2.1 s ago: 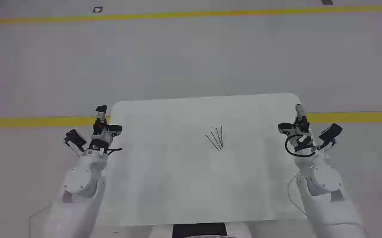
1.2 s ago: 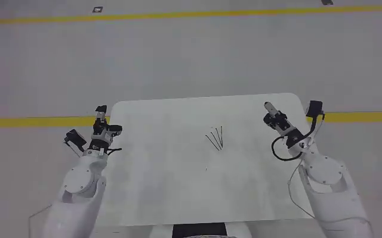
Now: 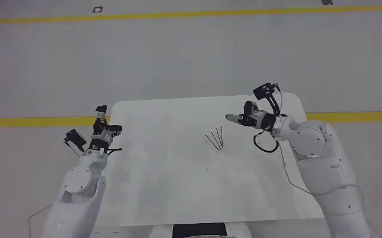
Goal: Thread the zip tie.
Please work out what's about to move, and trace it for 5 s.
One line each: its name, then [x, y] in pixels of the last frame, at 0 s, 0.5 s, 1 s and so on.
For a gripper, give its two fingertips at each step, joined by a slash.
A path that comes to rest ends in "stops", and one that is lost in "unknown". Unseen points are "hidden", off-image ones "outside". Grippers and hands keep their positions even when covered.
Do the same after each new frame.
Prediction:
robot's right gripper: [225, 118]/[245, 107] [217, 121]/[237, 112] [217, 121]/[237, 112] [210, 131]/[229, 115] [204, 141]/[221, 124] [204, 141]/[221, 124] [206, 148]/[225, 131] [205, 150]/[224, 135] [200, 151]/[219, 135] [202, 150]/[221, 133] [210, 149]/[225, 134]

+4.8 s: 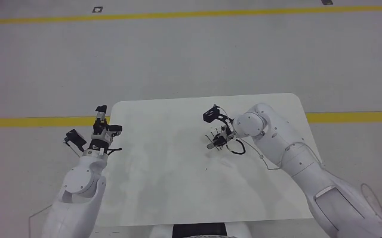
black zip tie: [216, 141] [216, 141] [216, 141] [216, 141] [216, 141] [216, 140] [215, 139] [215, 135] [214, 133] [211, 131] [205, 122]
robot's left gripper: [117, 126]/[102, 106] [117, 126]/[102, 106] [117, 126]/[102, 106] [117, 126]/[102, 106] [117, 126]/[102, 106] [117, 126]/[102, 106] [117, 126]/[102, 106] [117, 126]/[102, 106] [117, 126]/[102, 106] [117, 126]/[102, 106] [139, 135]/[125, 115]
robot's right gripper: [207, 149]/[226, 133] [215, 145]/[220, 141] [214, 144]/[218, 141] [214, 143]/[217, 140] [213, 142]/[216, 139] [214, 142]/[215, 140] [214, 140]/[214, 139] [215, 132]/[215, 132] [212, 134]/[212, 134] [212, 135]/[212, 135] [204, 121]/[204, 121]

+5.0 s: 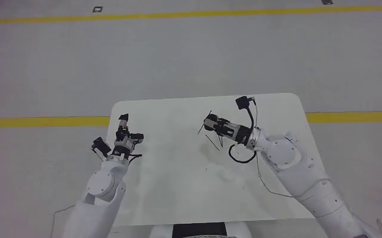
black zip tie: [205, 122] [206, 121] [206, 120] [204, 121] [203, 123] [202, 127] [204, 128] [202, 132] stops
robot's left gripper: [139, 135]/[125, 115] [139, 136]/[126, 115] [139, 136]/[126, 115] [154, 135]/[143, 114] [172, 135]/[160, 115] [185, 139]/[173, 122] [193, 145]/[183, 131] [195, 142]/[187, 131] [195, 139]/[189, 129] [195, 138]/[190, 127] [197, 133]/[196, 129]
robot's right gripper: [204, 121]/[204, 121] [206, 118]/[206, 118] [206, 118]/[206, 118] [206, 117]/[206, 117] [201, 122]/[202, 122] [203, 125]/[203, 125] [204, 125]/[204, 125] [202, 130]/[202, 130] stops

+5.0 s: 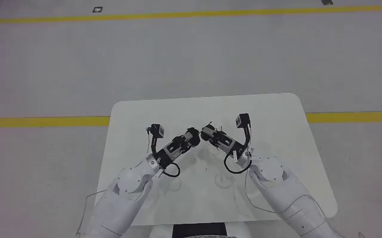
black zip tie: [202, 131] [201, 131] [201, 131] [201, 132] [200, 134] [196, 139] [192, 144] [190, 159] stops
robot's left gripper: [197, 133]/[196, 129] [199, 134]/[199, 133] [199, 134]/[199, 133] [199, 132]/[199, 131] [199, 132]/[199, 132] [191, 139]/[191, 139] [187, 147]/[187, 147] [187, 159]/[187, 159] stops
robot's right gripper: [202, 128]/[202, 129] [201, 128]/[201, 128] [201, 129]/[201, 129] [201, 129]/[201, 129] [201, 130]/[201, 130] [220, 127]/[213, 136] [223, 137]/[212, 148] [222, 145]/[211, 160] [216, 147]/[206, 166] [210, 151]/[202, 164] [203, 156]/[200, 162]

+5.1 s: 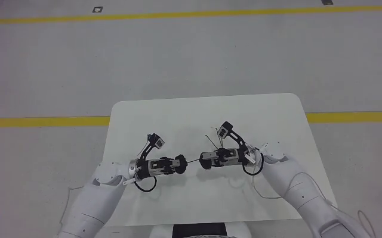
robot's left gripper: [187, 161]/[187, 161] [187, 161]/[187, 161] [187, 161]/[187, 161] [187, 161]/[187, 161] [187, 161]/[187, 161] [191, 163]/[188, 158] [191, 168]/[183, 158] [193, 166]/[185, 154] [194, 161]/[188, 152] [197, 163]/[193, 156] [196, 163]/[194, 158]
robot's right gripper: [203, 156]/[200, 162] [202, 158]/[201, 161] [202, 159]/[201, 161] [200, 157]/[200, 159] [200, 157]/[200, 158] [200, 159]/[200, 159] [197, 160]/[197, 160] [195, 159]/[195, 160] [199, 158]/[199, 158] [196, 156]/[196, 157] [195, 158]/[195, 158]

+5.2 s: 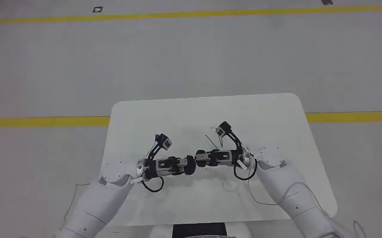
black zip tie: [186, 162] [186, 162] [186, 162] [186, 163] [186, 163] [185, 163] [184, 162] [183, 159] [178, 152] stops
robot's left gripper: [196, 163]/[195, 160] [196, 163]/[196, 162] [196, 162]/[196, 162] [196, 161]/[196, 161] [196, 161]/[196, 161] [196, 161]/[196, 161] [194, 160]/[194, 160] [194, 156]/[194, 155] [187, 148]/[187, 148] stops
robot's right gripper: [195, 158]/[195, 158] [194, 160]/[194, 160] [194, 160]/[194, 160] [195, 161]/[195, 161] [195, 161]/[195, 161] [195, 162]/[195, 162] [202, 155]/[199, 161] [218, 146]/[210, 154] [216, 143]/[214, 151] [216, 144]/[215, 151] [214, 150]/[227, 147]

